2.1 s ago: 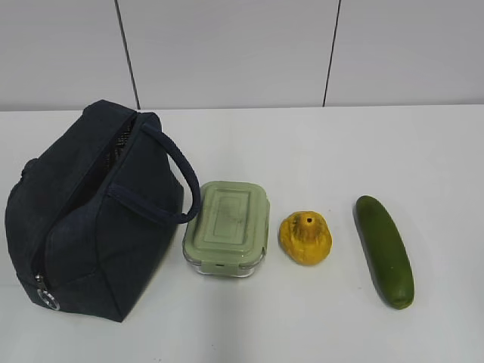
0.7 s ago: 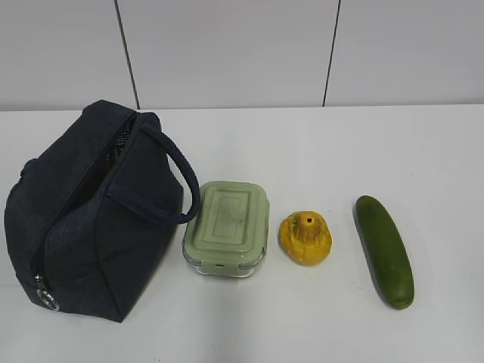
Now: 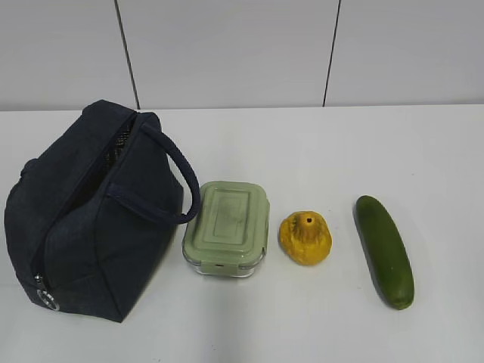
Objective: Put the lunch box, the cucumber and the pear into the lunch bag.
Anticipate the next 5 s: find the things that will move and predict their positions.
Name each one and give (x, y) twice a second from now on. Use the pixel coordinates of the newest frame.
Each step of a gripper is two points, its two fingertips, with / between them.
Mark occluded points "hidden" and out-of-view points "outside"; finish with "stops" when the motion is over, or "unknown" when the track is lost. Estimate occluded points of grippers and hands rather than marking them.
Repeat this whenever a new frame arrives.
green cucumber: (386, 252) (386, 252) (386, 252) (386, 252) (386, 252) (386, 252) (386, 252) (386, 252) (386, 252) (388, 241) (366, 169)
robot's left gripper: outside outside outside outside/(16, 152) outside/(21, 172) (8, 172)/(30, 180) (9, 169)/(30, 176) (9, 167)/(31, 174) (9, 162)/(31, 169) (6, 164)/(28, 172) (23, 176)/(24, 177)
robot's right gripper: outside outside outside (435, 222)/(464, 218) (406, 240)/(443, 237) (394, 240)/(430, 238) (379, 258)/(422, 256) (369, 252)/(410, 251) (370, 262)/(404, 260) (380, 262)/(401, 260) (366, 185)/(387, 185)

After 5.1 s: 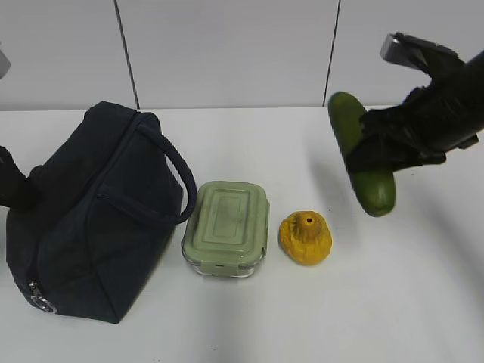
navy lunch bag: (98, 215) (101, 216) (101, 216) (104, 215) (110, 214) (116, 214) (120, 214) (113, 215) (107, 215) stops
green cucumber: (361, 154) (193, 85) (94, 69) (94, 102) (120, 147) (144, 185) (151, 195) hidden hidden hidden hidden
green-lidded lunch box: (226, 228) (226, 228) (226, 228) (229, 228) (233, 228) (239, 228) (246, 228) stops
robot's left gripper: (29, 180)/(30, 180) (41, 184)/(42, 184) (42, 183)/(42, 183) (42, 183)/(42, 183) (42, 181)/(42, 181) (38, 177)/(38, 177) (38, 177)/(39, 177) (38, 177)/(38, 177) stops
robot's right gripper: (354, 169)/(374, 170) (177, 79)/(203, 85) (71, 86)/(101, 93) (53, 122)/(82, 125) (92, 181)/(118, 175) (148, 213)/(172, 205) (154, 222)/(179, 212) (108, 180)/(154, 161) (199, 139)/(240, 118) (289, 148)/(327, 133) (312, 214)/(347, 195)

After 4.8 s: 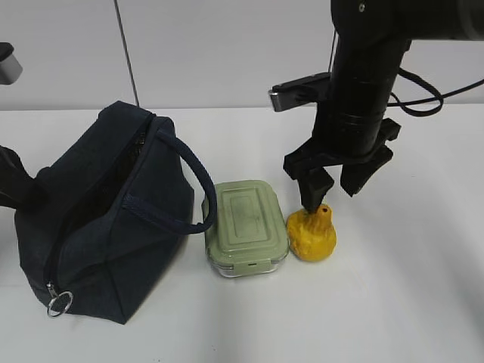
yellow pear: (312, 234) (312, 234) (311, 234) (313, 211) (264, 170) (175, 119) (101, 141) (113, 194) (119, 213) hidden hidden
robot's right gripper: (309, 206)/(345, 188) (311, 222)/(343, 204) (302, 231)/(329, 216) (320, 222)/(330, 217) (299, 140)/(310, 134) (211, 99)/(222, 96) (104, 126)/(117, 120) (128, 194)/(138, 186) (121, 196)/(147, 178) (131, 149)/(163, 133) (184, 80)/(219, 69)

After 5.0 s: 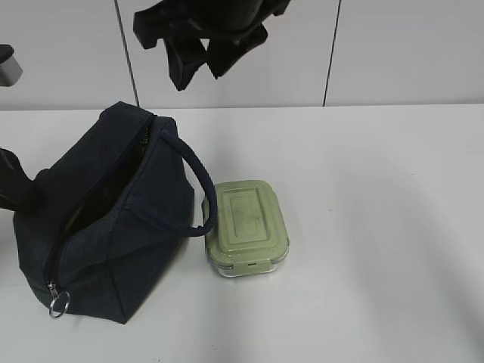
robot's right gripper: (184, 80)/(219, 69) (283, 181)/(312, 176) (294, 182)/(323, 180) (286, 197)/(314, 195) (284, 203)/(310, 199) (268, 220)/(296, 224) (264, 197)/(290, 203) (256, 217)/(282, 224) (255, 217)/(280, 224) (253, 228)/(276, 236) (255, 230)/(268, 235)

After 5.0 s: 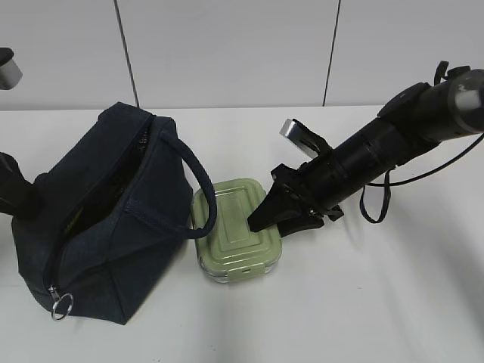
navy lunch bag: (105, 216) (105, 216) (105, 216) (105, 216) (107, 217) (112, 217) (120, 216) (116, 214) (111, 214) (107, 213) (107, 213)
green-lidded lunch box: (237, 230) (271, 200) (241, 147) (194, 92) (157, 115) (148, 153) (158, 206) (132, 198) (115, 204) (105, 210) (104, 211)
robot's right gripper: (255, 230)/(268, 235) (292, 207)/(305, 210) (298, 154)/(312, 156) (216, 92)/(234, 98) (148, 98)/(170, 105) (166, 153)/(186, 155) (181, 204)/(201, 203) (148, 188)/(169, 188) (120, 194)/(149, 194) (84, 179)/(124, 178) (139, 159)/(176, 148)

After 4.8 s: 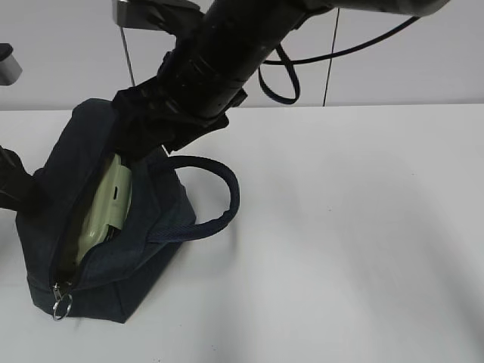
robot's left gripper: (38, 184)/(38, 184) (32, 180)/(35, 181) (30, 178)/(35, 180) outside/(22, 150) outside outside outside outside outside outside/(16, 229) outside
robot's right gripper: (124, 158)/(161, 148) (118, 208)/(157, 191) (131, 213)/(168, 196) (187, 145)/(222, 124) (236, 119)/(266, 98) (248, 157)/(279, 137) (231, 143)/(253, 129) (238, 171)/(255, 157) (206, 260)/(222, 242) (181, 332)/(203, 297) outside/(130, 343)

